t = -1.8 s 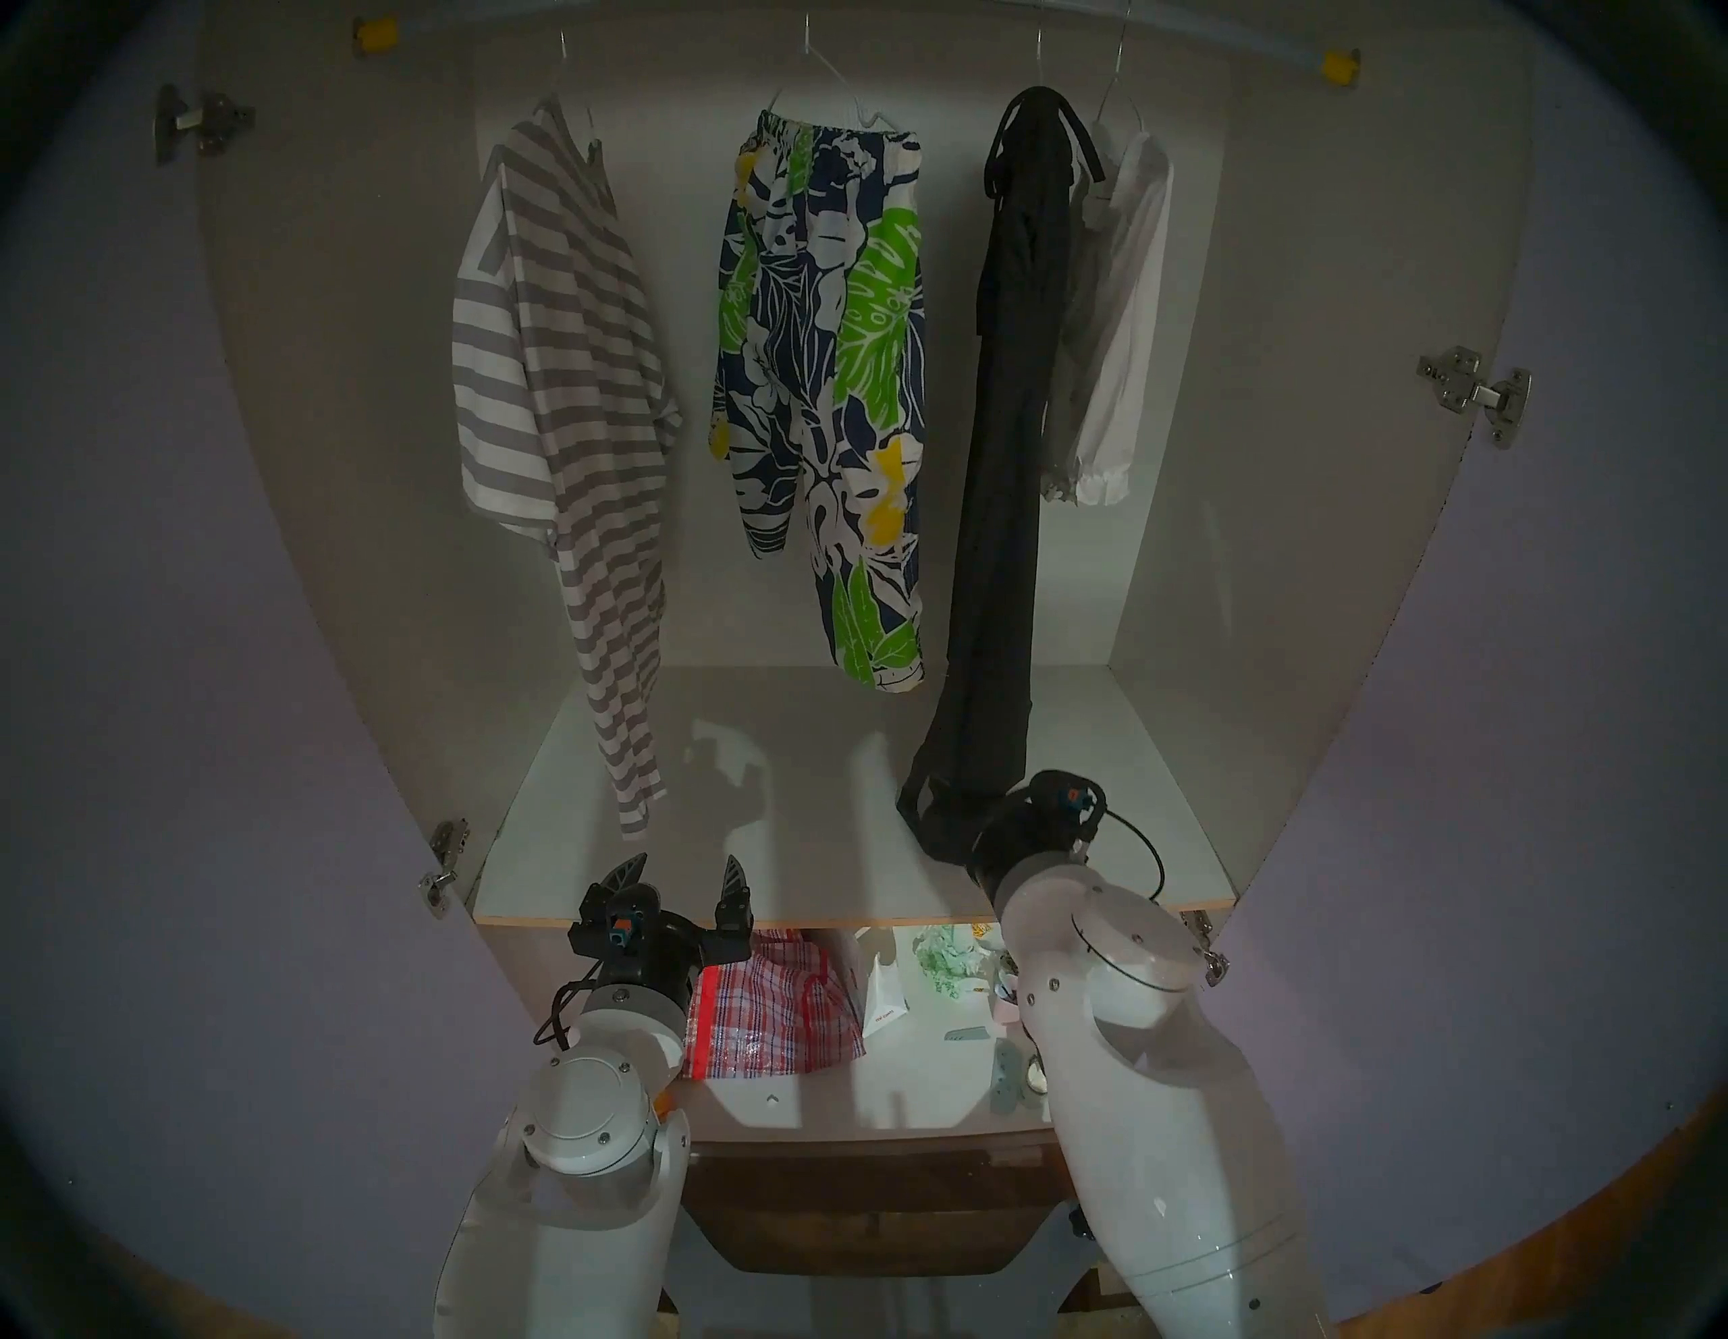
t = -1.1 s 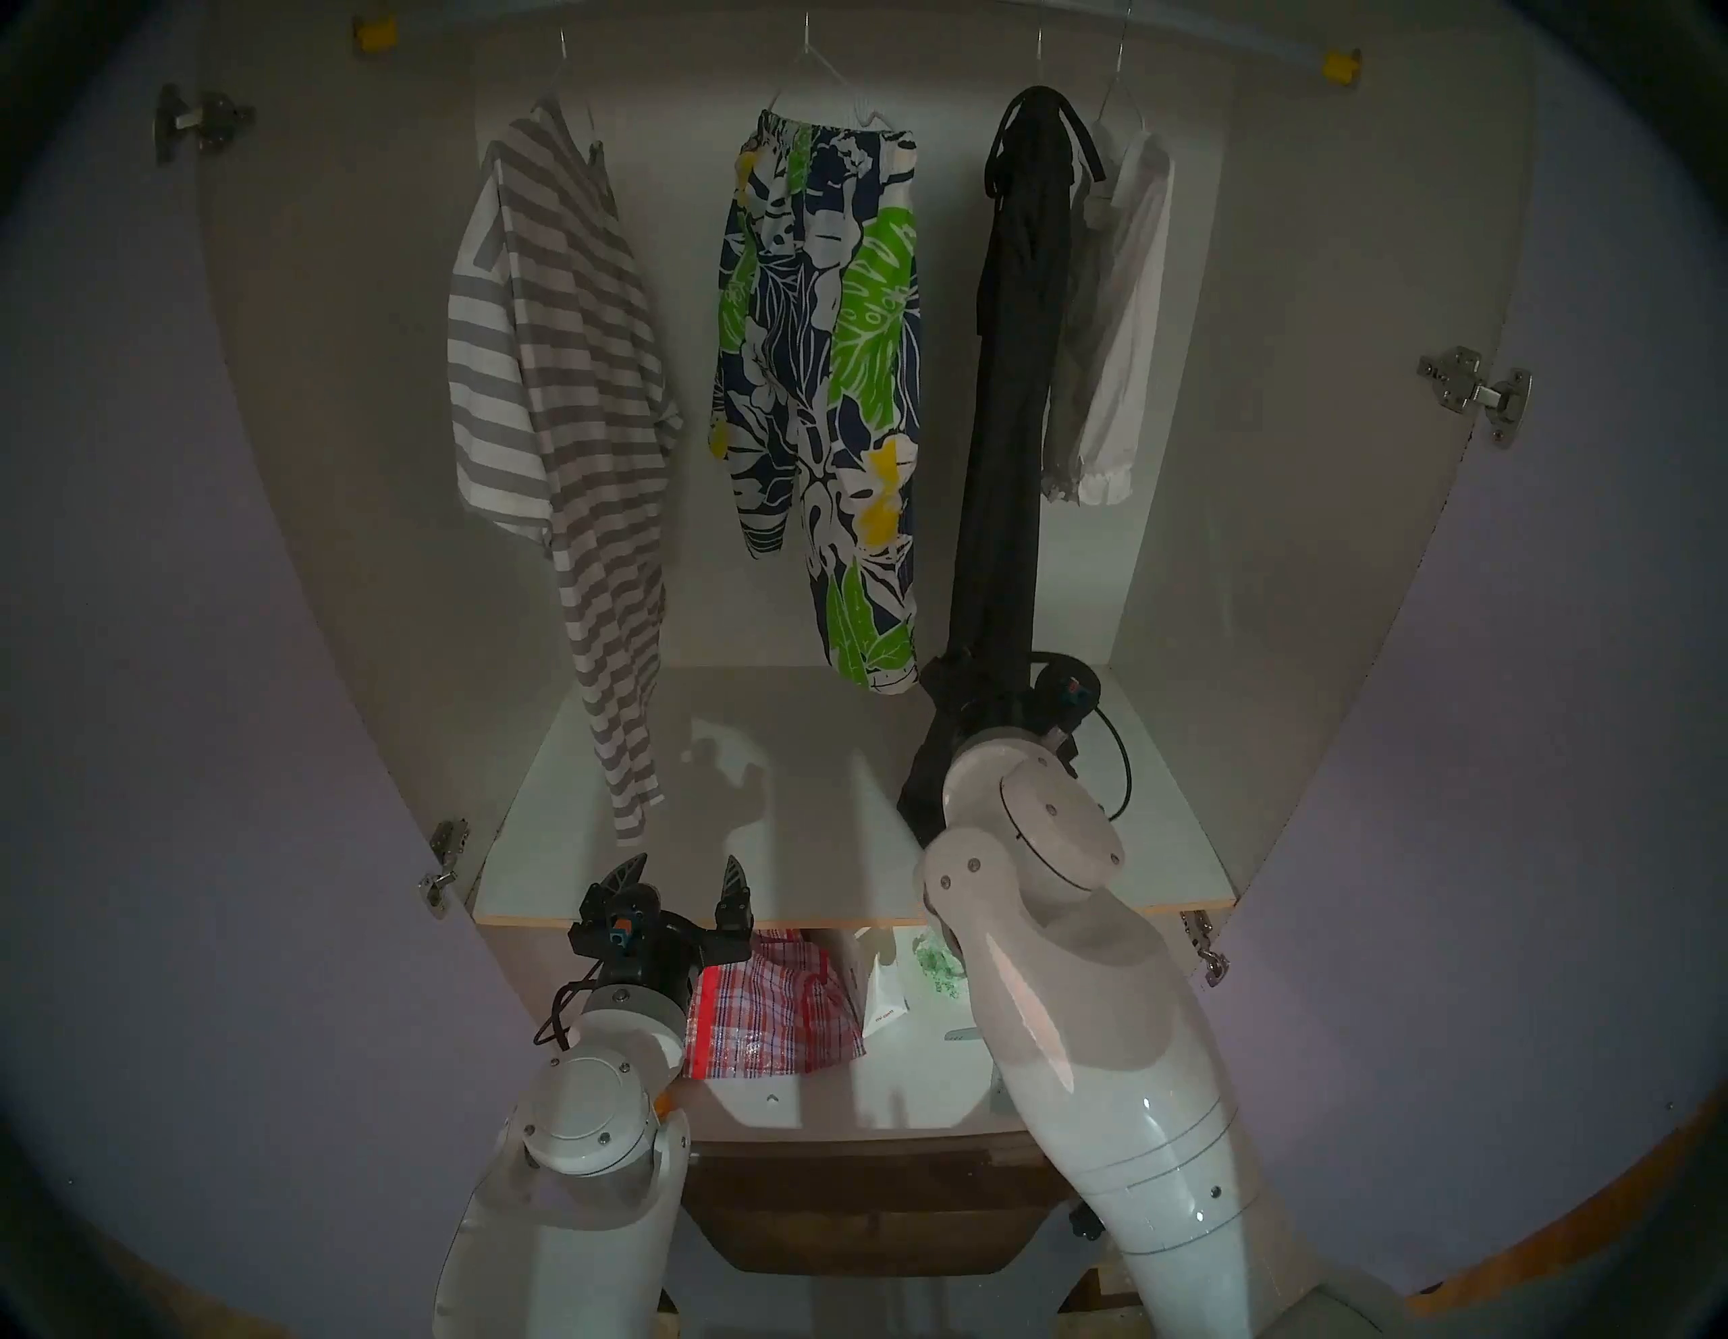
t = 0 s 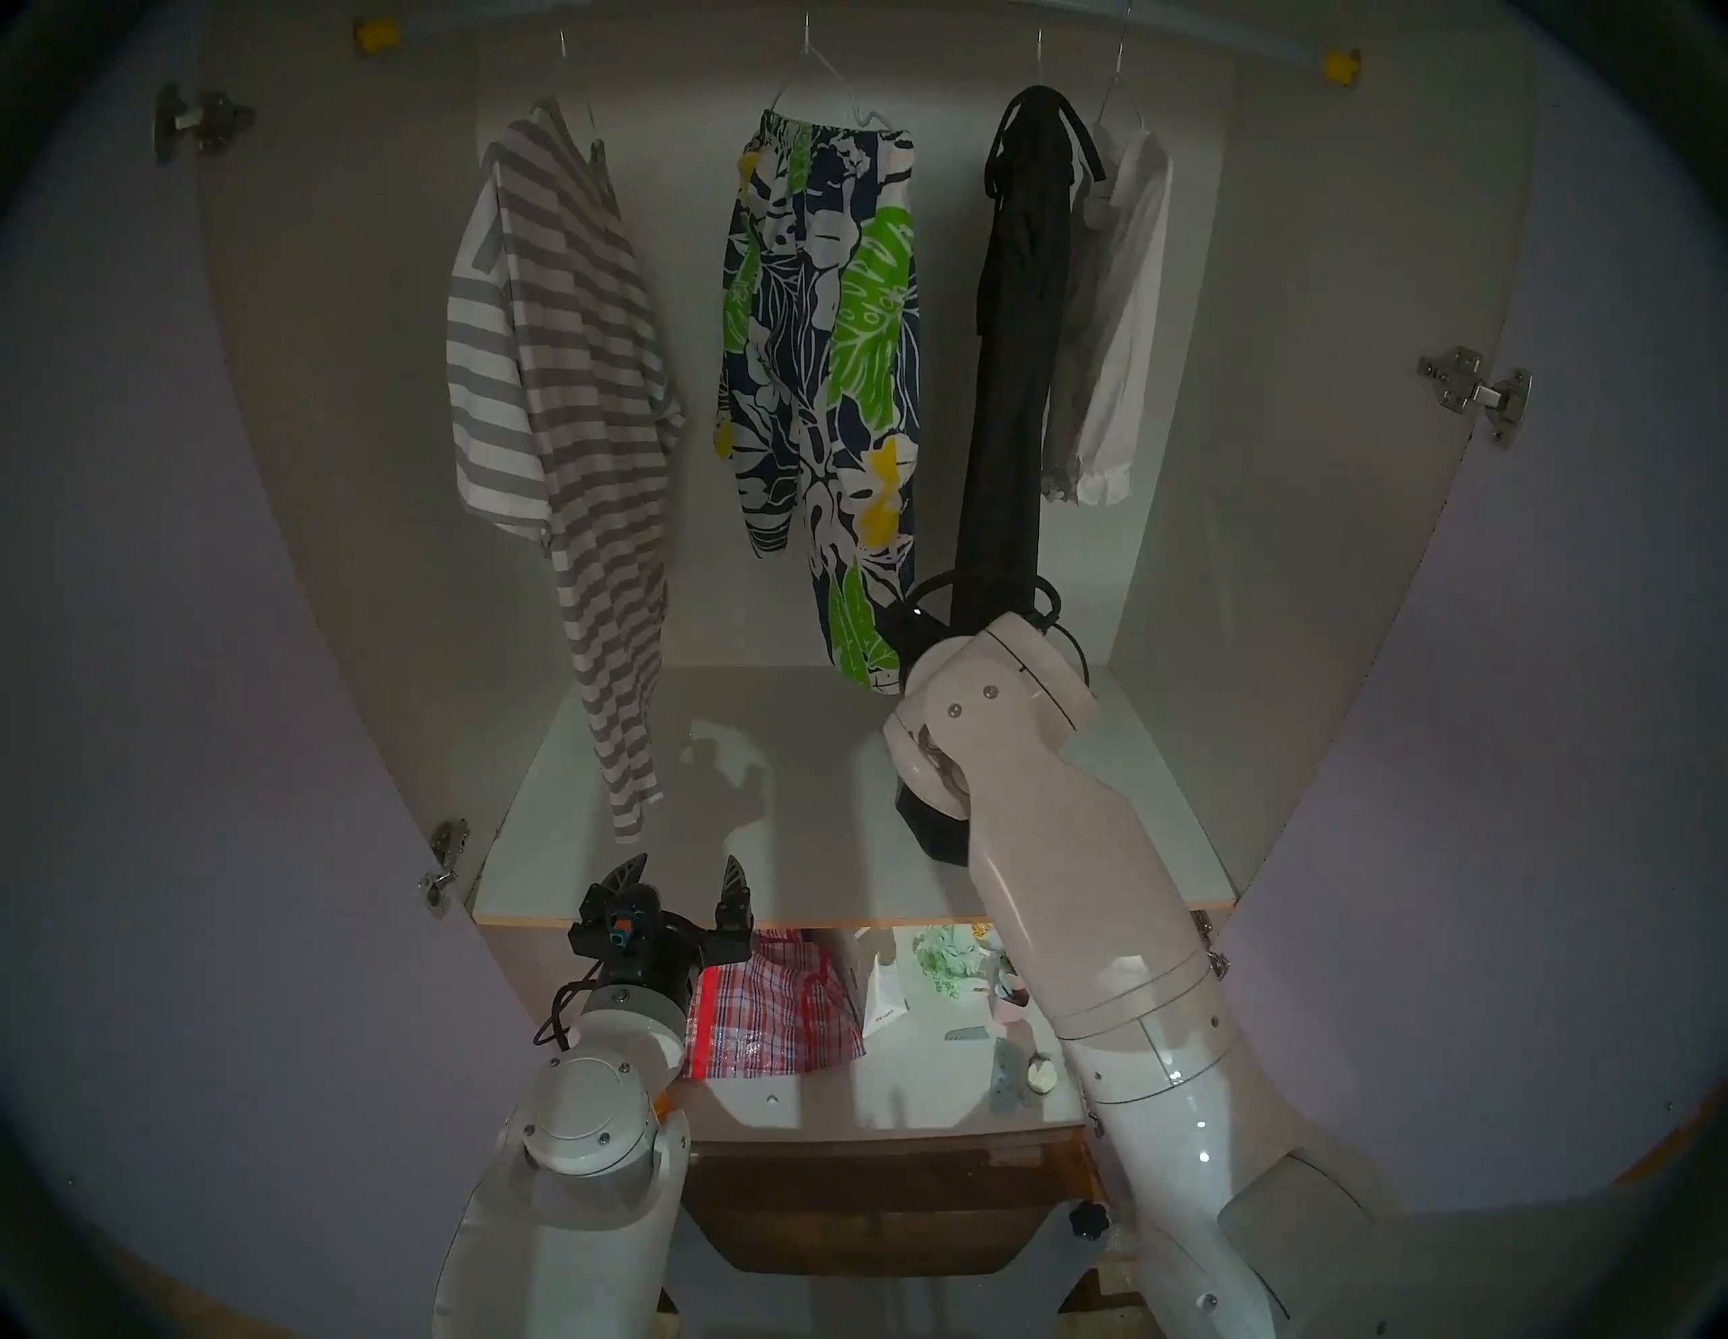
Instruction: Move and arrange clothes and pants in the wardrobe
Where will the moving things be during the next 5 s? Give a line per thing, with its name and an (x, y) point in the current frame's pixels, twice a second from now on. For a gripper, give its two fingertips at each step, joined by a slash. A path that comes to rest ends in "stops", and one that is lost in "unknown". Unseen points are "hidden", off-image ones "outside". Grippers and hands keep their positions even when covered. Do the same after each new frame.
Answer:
grey and white striped T-shirt: (572, 426) (572, 426) (572, 426) (572, 426) (572, 426) (572, 426) (576, 426) (586, 431) (610, 449) (622, 449) (628, 446)
navy floral shorts: (821, 381) (820, 379) (819, 376) (818, 371) (819, 360) (820, 349) (817, 341) (813, 340) (830, 340) (847, 340) (881, 336)
black long pants: (1002, 472) (1002, 472) (1002, 472) (1003, 472) (1007, 472) (1010, 472) (1016, 471) (1016, 470) (1039, 465) (1069, 458) (1098, 448)
white shirt: (1104, 321) (1104, 321) (1104, 321) (1104, 321) (1104, 321) (1104, 321) (1104, 321) (1104, 321) (1113, 321) (1141, 319) (1167, 316)
robot's right gripper: (955, 700)/(905, 637) (895, 755)/(850, 690) (896, 709)/(852, 645) (905, 683)/(865, 620) (917, 614)/(878, 550) (898, 538)/(853, 481) (929, 498)/(890, 438) (932, 451)/(898, 387) (977, 438)/(947, 373) (1040, 445)/(1014, 379) (1095, 458)/(1072, 393)

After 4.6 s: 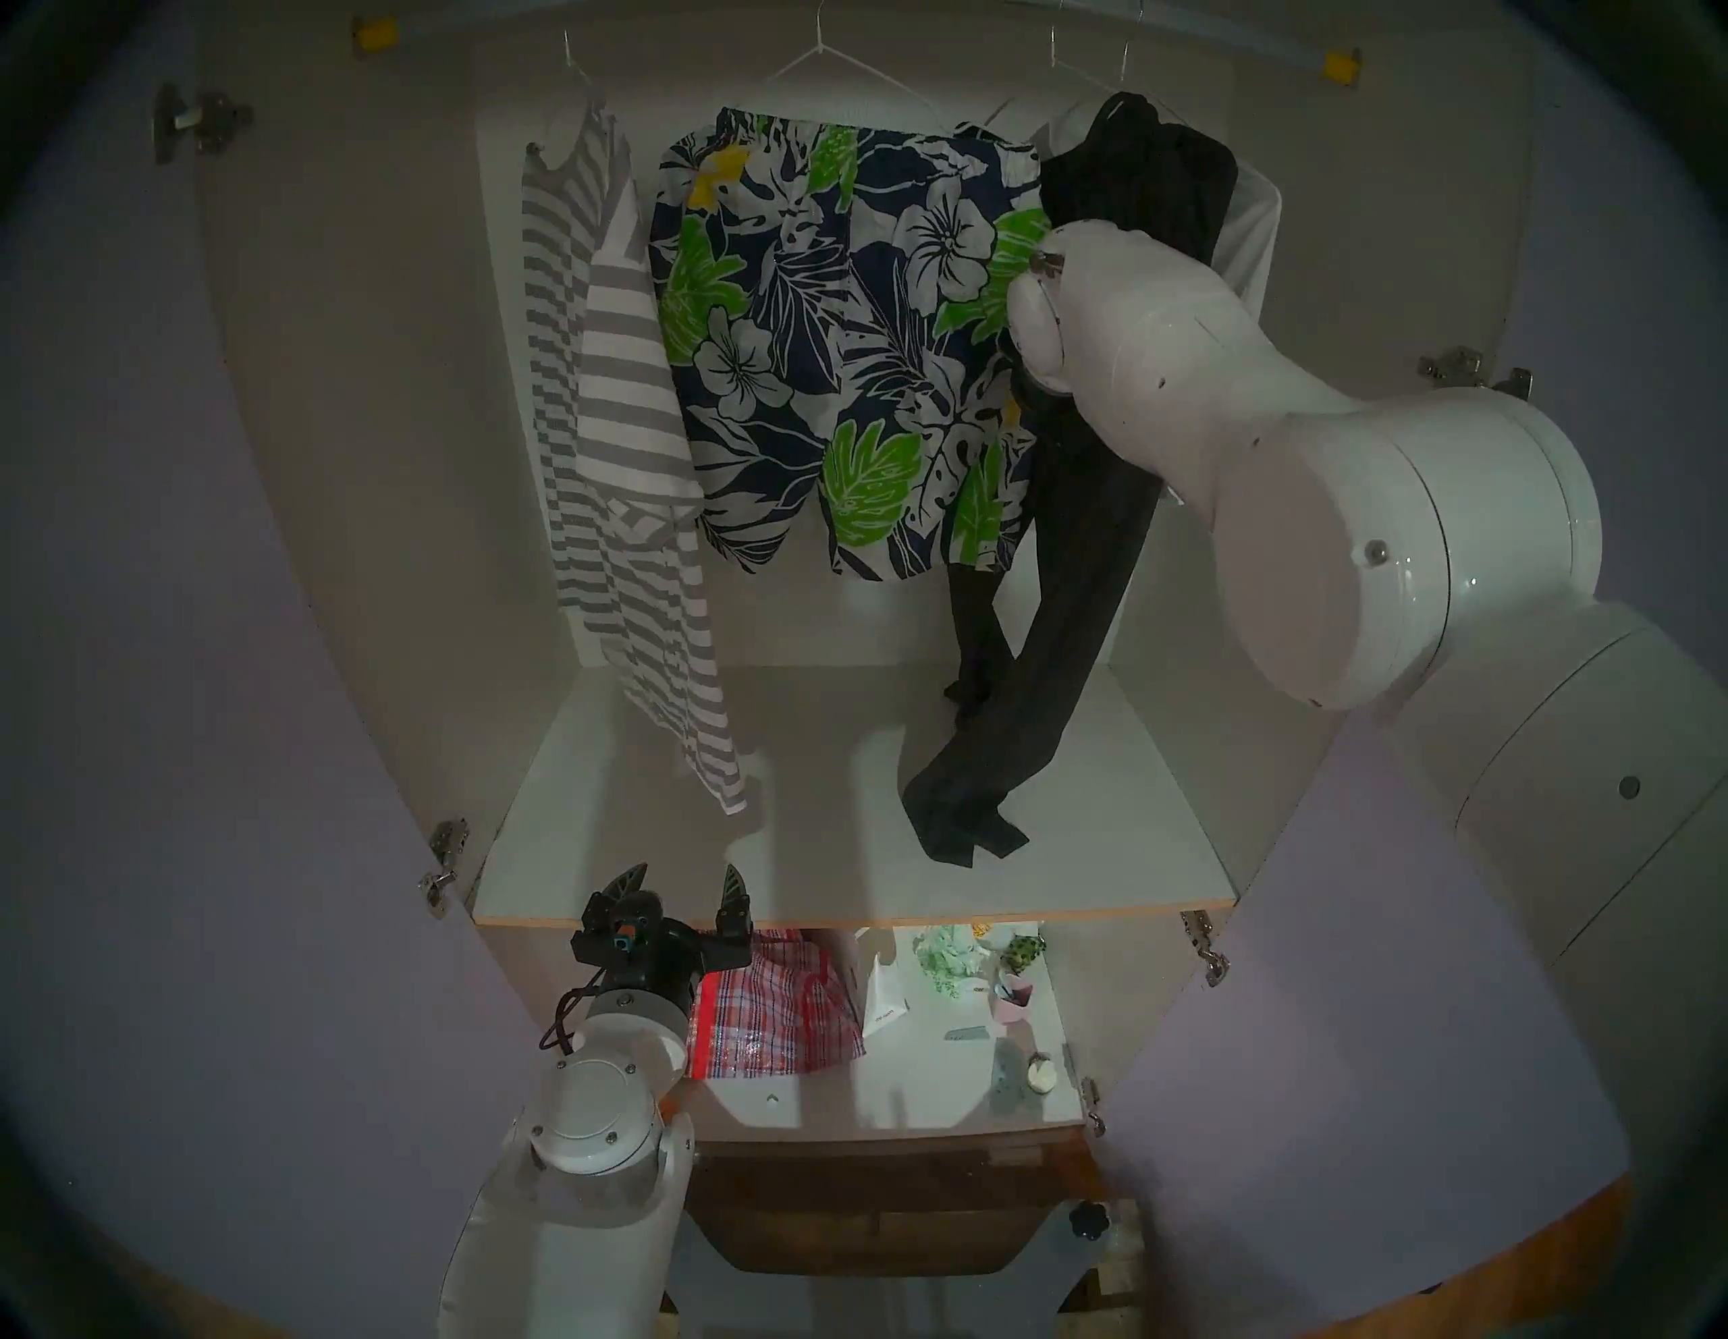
navy floral shorts: (851, 340) (888, 335) (910, 335) (875, 348) (845, 362) (881, 360) (900, 359) (891, 359) (877, 357) (869, 352) (892, 349)
black long pants: (1075, 456) (1104, 445) (1115, 445) (1080, 456) (1064, 464) (1081, 458) (1095, 453) (1101, 450) (1094, 452) (1077, 459) (1099, 450)
robot's right gripper: (1051, 447)/(1026, 381) (1107, 459)/(1085, 394) (1128, 463)/(1104, 399) (997, 477)/(950, 426) (943, 492)/(883, 446) (972, 485)/(908, 441) (1002, 469)/(940, 423) (1033, 477)/(972, 428) (1021, 493)/(965, 442) (1003, 457)/(961, 398) (1062, 448)/(1023, 388)

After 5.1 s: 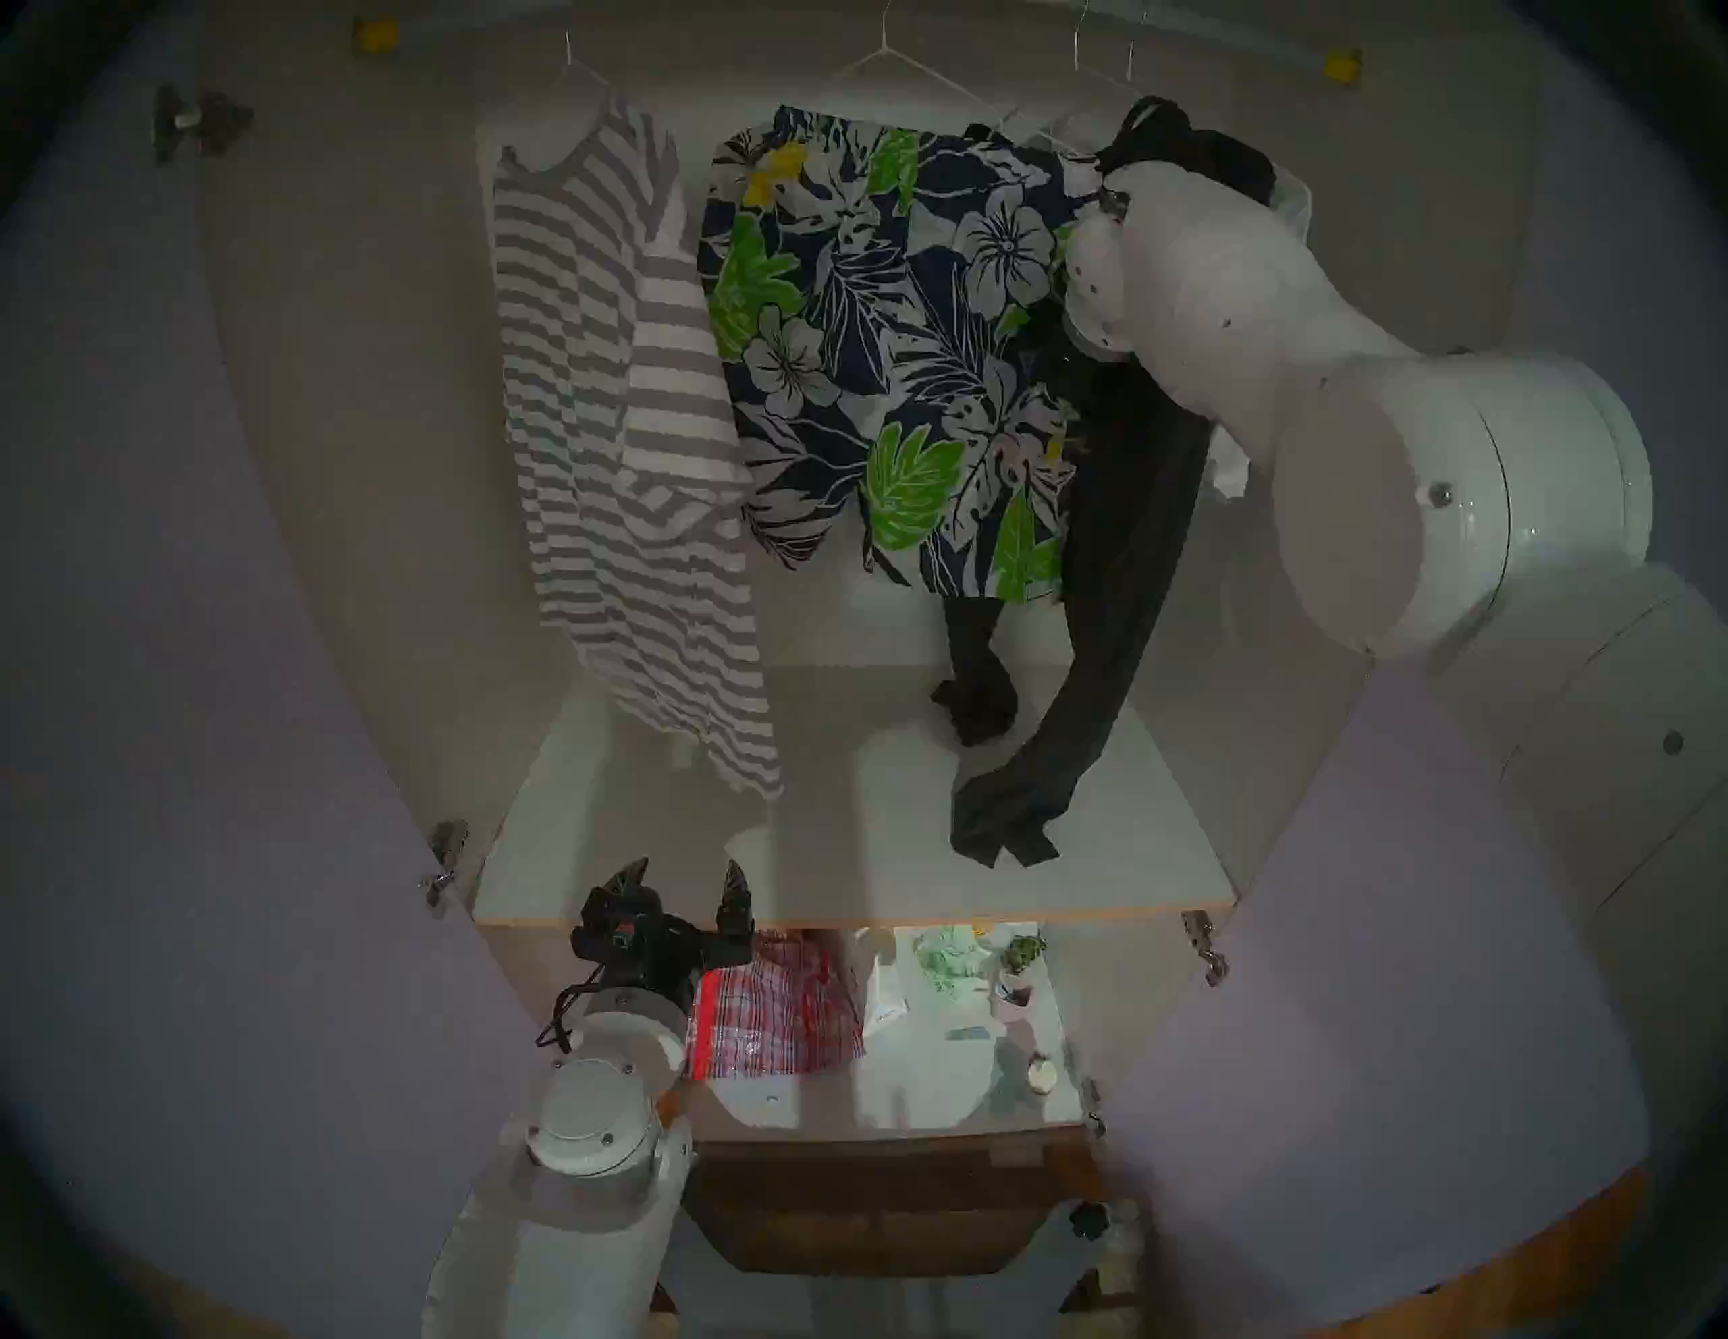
navy floral shorts: (896, 348) (902, 346) (900, 353) (913, 355) (932, 352) (925, 350) (917, 354) (919, 356) (916, 358) (911, 363) (907, 370)
robot's right gripper: (1075, 446)/(1036, 386) (1098, 441)/(1057, 383) (1063, 487)/(1018, 430) (1105, 476)/(1068, 413) (1154, 490)/(1123, 426) (1164, 494)/(1134, 431) (1139, 468)/(1104, 406) (1155, 485)/(1124, 422) (1106, 527)/(1060, 474) (1041, 507)/(988, 453) (1041, 607)/(974, 580)

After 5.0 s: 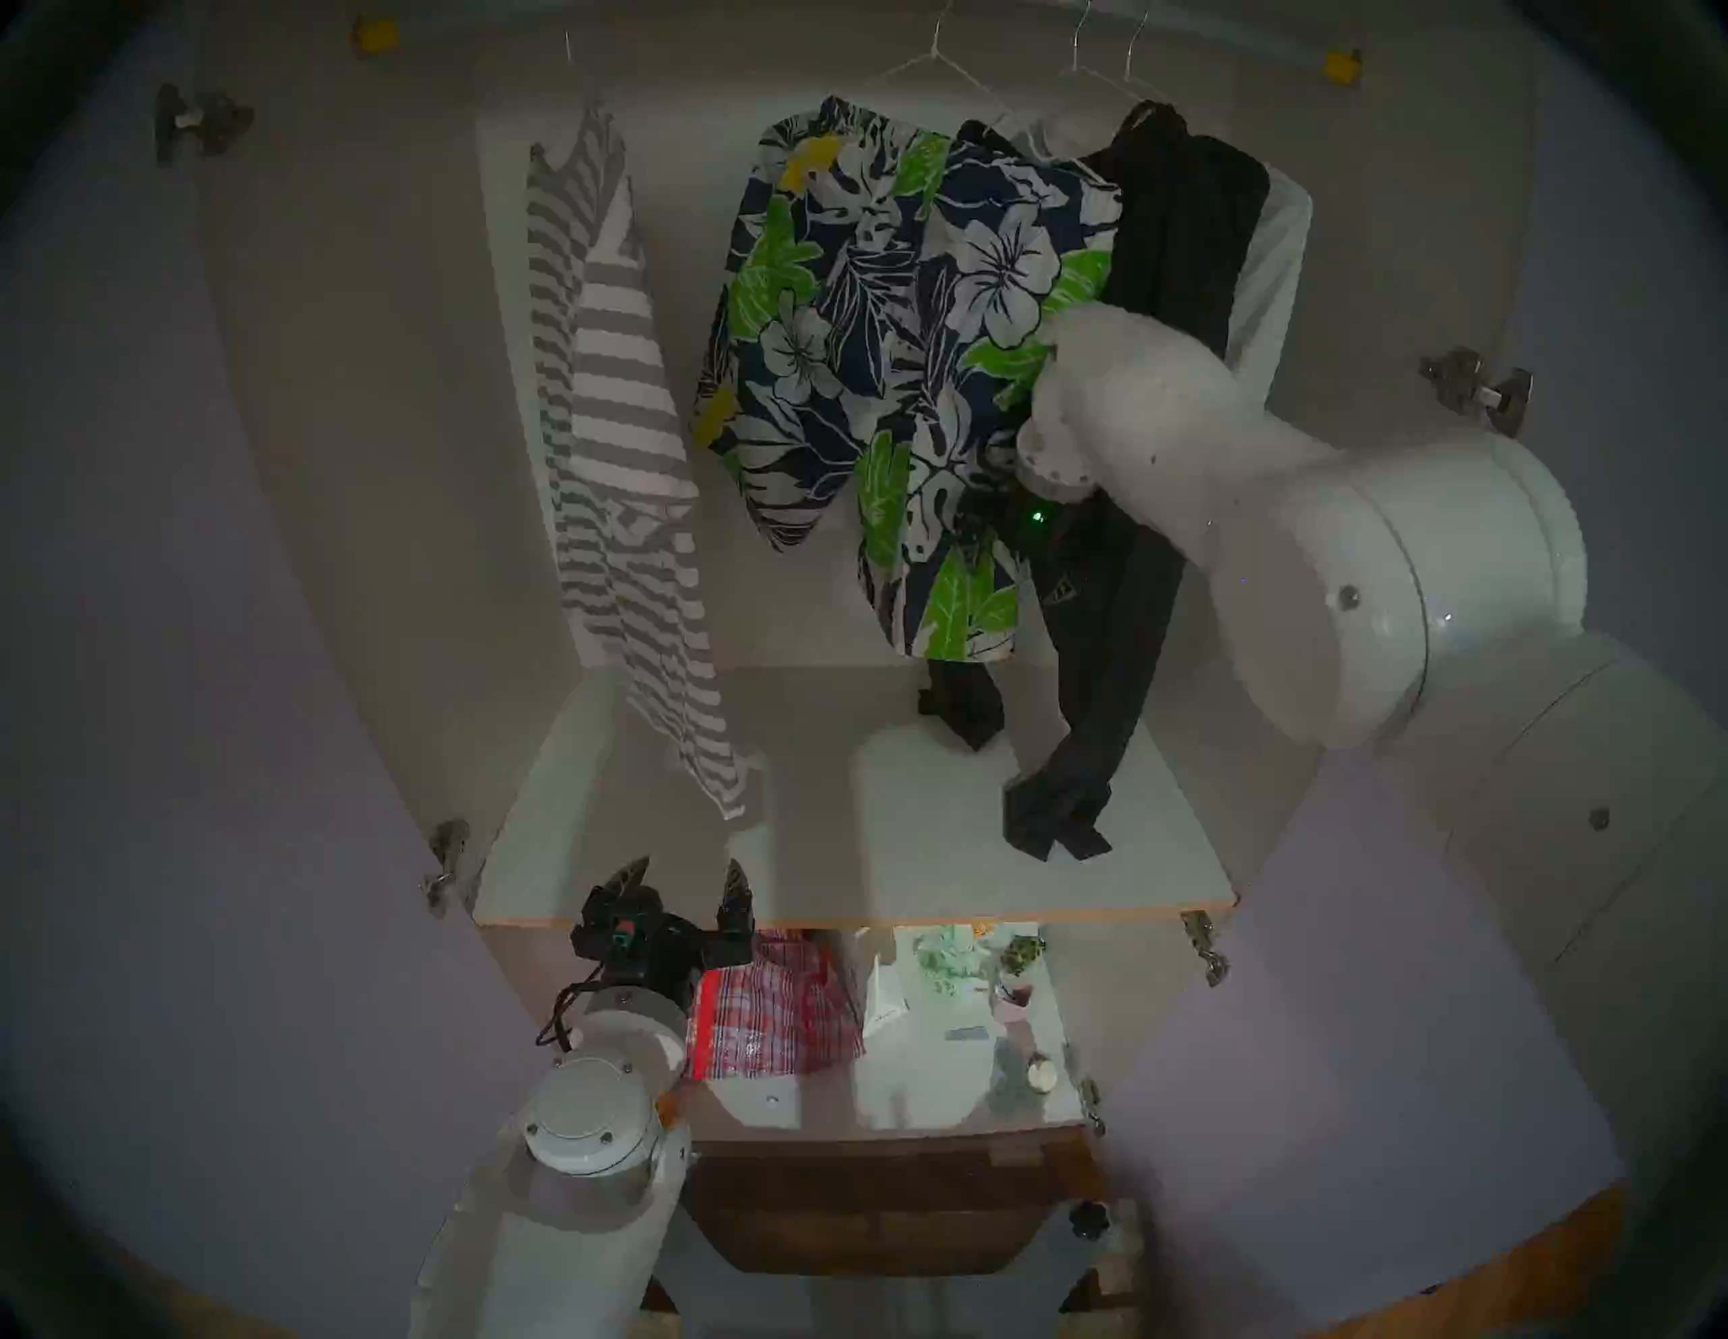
grey and white striped T-shirt: (621, 454) (619, 454) (617, 454) (615, 454) (613, 454) (613, 454) (610, 454) (610, 454) (610, 453) (610, 451) (641, 423)
navy floral shorts: (907, 370) (918, 371) (930, 372) stops
robot's left gripper: (645, 858)/(727, 860) (645, 858)/(727, 860) (644, 858)/(726, 860) (644, 859)/(727, 861) (637, 861)/(719, 862) (589, 848)/(672, 847) (514, 700)/(594, 702) (509, 628)/(588, 634) (488, 493)/(567, 510) (543, 442)/(617, 461) (643, 401)/(712, 417)
robot's right gripper: (1041, 607)/(974, 580) (942, 666)/(873, 645) (853, 643)/(792, 605) (842, 543)/(777, 509) (896, 570)/(836, 537) (945, 565)/(881, 547) (991, 617)/(927, 614) (1023, 660)/(960, 665) (1038, 694)/(975, 700) stops

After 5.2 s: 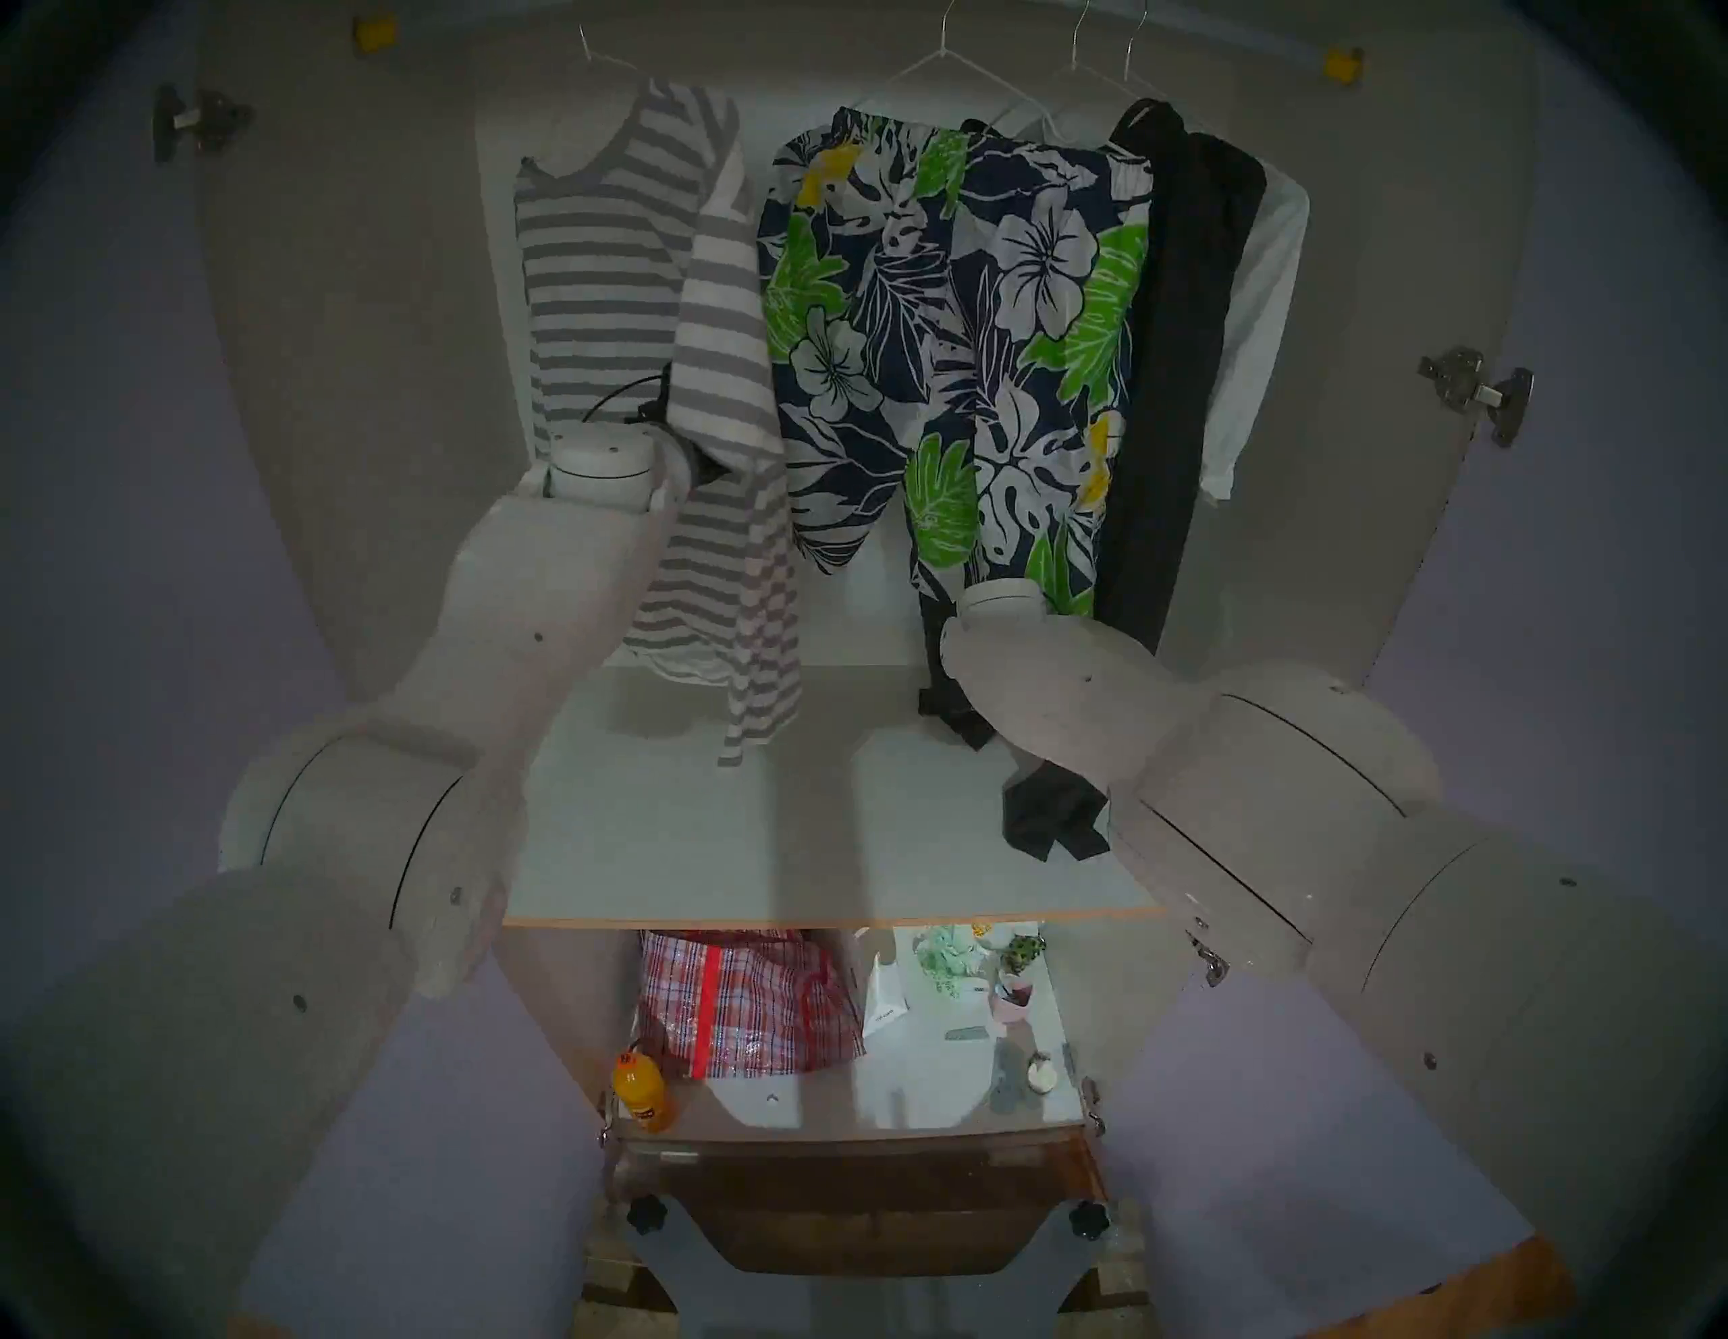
grey and white striped T-shirt: (661, 405) (702, 394) (640, 394) (599, 397) (609, 396) (662, 394) (729, 381) (880, 364) (950, 370) (1015, 373) (1053, 374)
navy floral shorts: (942, 370) (942, 370) (934, 367) (936, 367) (940, 367) (943, 368) (953, 370) (988, 373) (1036, 373) (1083, 374) (1106, 377)
black long pants: (1102, 445) (1102, 445) (1102, 445) (1102, 445) (1102, 445) (1102, 445) (1102, 445) (1104, 445) (1116, 445) (1130, 445) (1140, 445)
robot's left gripper: (697, 405)/(764, 420) (759, 409)/(824, 424) (661, 375)/(724, 404) (573, 399)/(638, 426) (568, 378)/(635, 404) (702, 382)/(767, 409) (802, 354)/(867, 382) (978, 348)/(1044, 381) (1040, 380)/(1106, 415) (1114, 404)/(1181, 442) (1152, 417)/(1219, 458)

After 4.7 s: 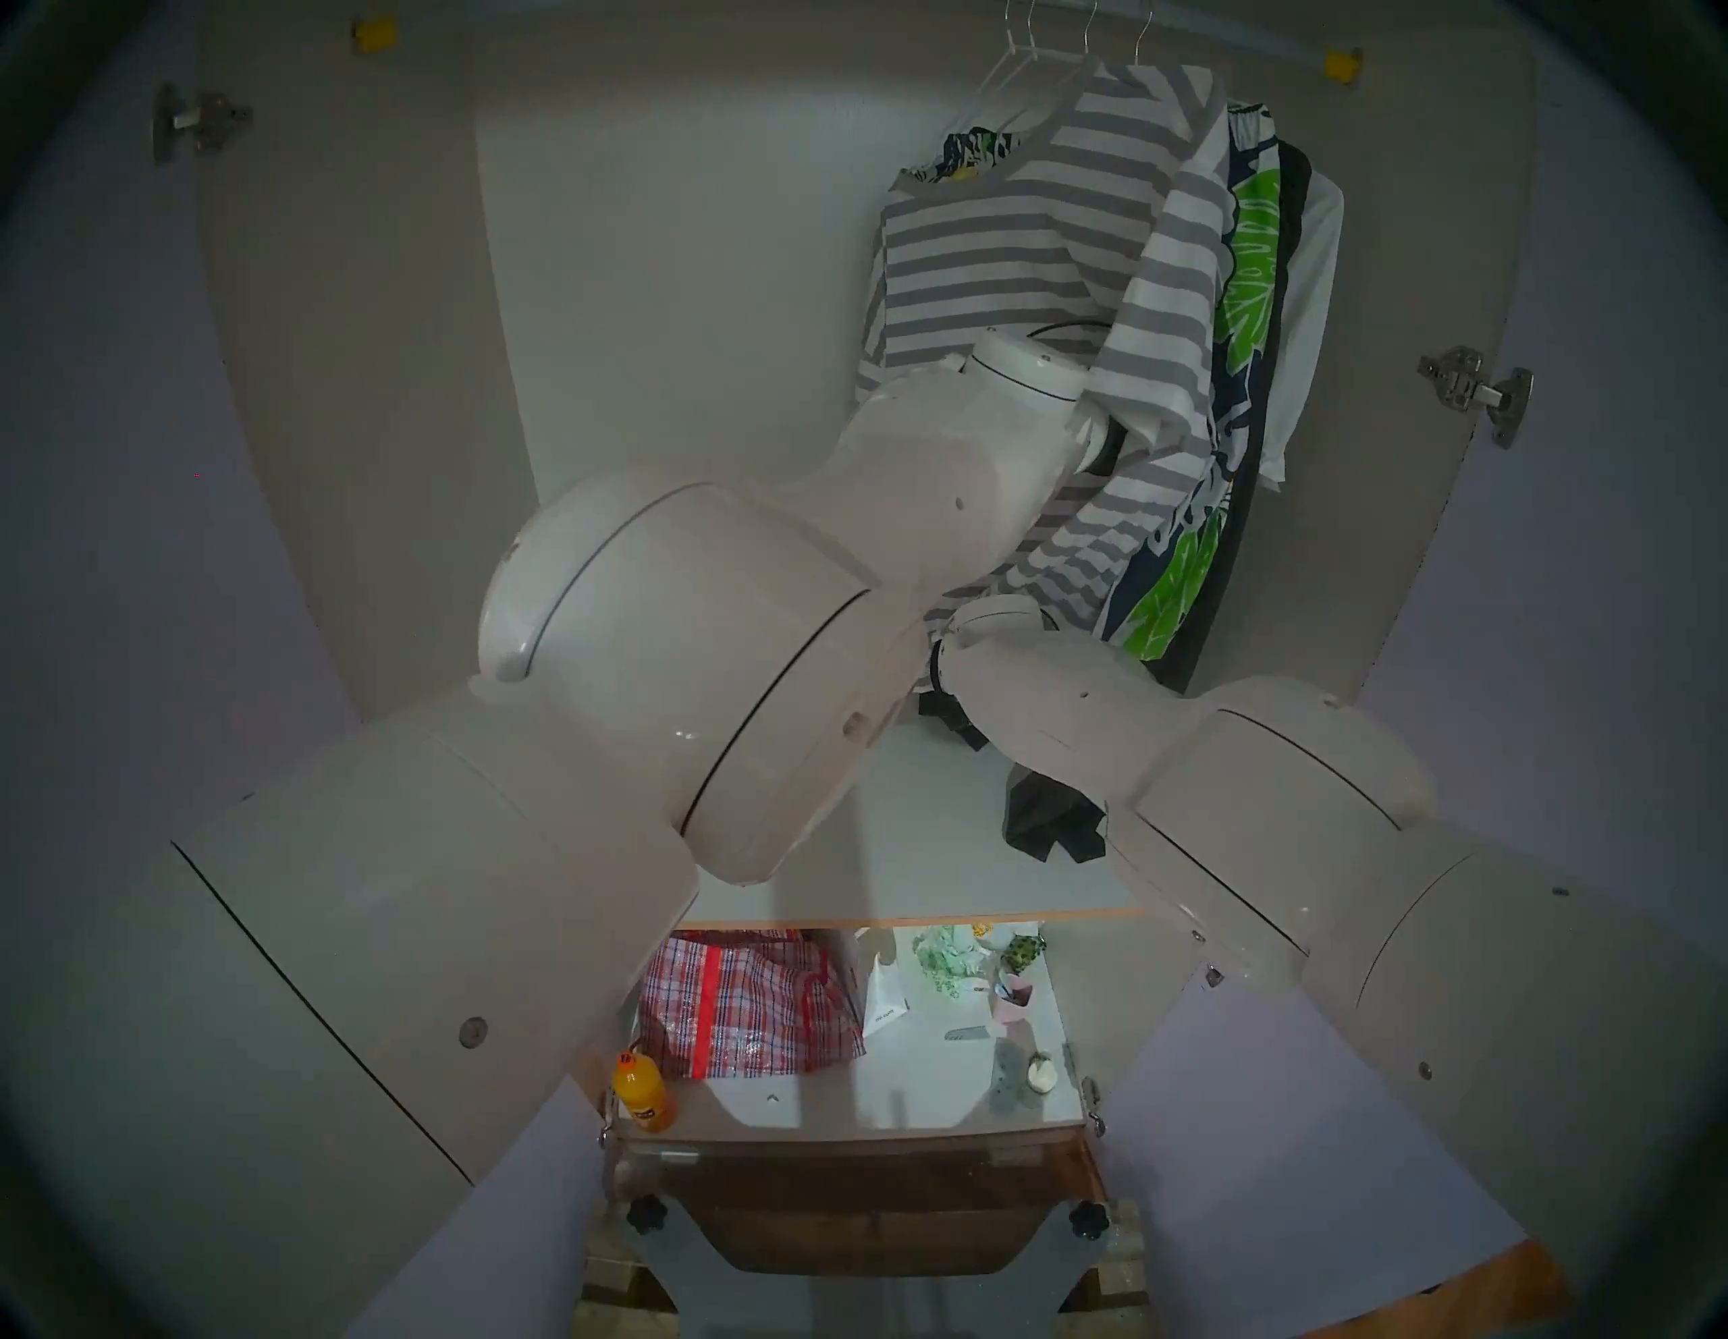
grey and white striped T-shirt: (1040, 373) (1061, 375) (1080, 371) (1077, 378) (1012, 391) (1015, 394) (1007, 394) (1004, 394) (1000, 391) stops
navy floral shorts: (1102, 375) (1110, 378) (1125, 378) (1118, 381) (1040, 381) (1040, 381) (1040, 381) (1040, 381) (1033, 380) stops
black long pants: (1137, 445) (1142, 445) (1150, 445) (1148, 445) (1104, 448) stops
white shirt: (1201, 313) (1204, 313) (1210, 313) (1204, 313) (1172, 319) stops
robot's left gripper: (1135, 410)/(1202, 449) (1164, 422)/(1231, 464) (1202, 416)/(1266, 464) (1147, 401)/(1205, 451) (962, 396)/(1012, 445) (912, 425)/(949, 485) (829, 416)/(863, 478) (777, 430)/(814, 488) (753, 456)/(792, 512) (738, 476)/(778, 530) (730, 480)/(770, 533)
robot's right gripper: (1034, 718)/(972, 724) (1034, 720)/(972, 725) (1033, 721)/(972, 727) (1034, 714)/(972, 720) (1034, 708)/(972, 713) (1034, 702)/(972, 708) (1019, 705)/(957, 708) (994, 706)/(933, 699) (984, 702)/(925, 696) (823, 645)/(760, 637) (852, 582)/(788, 567)

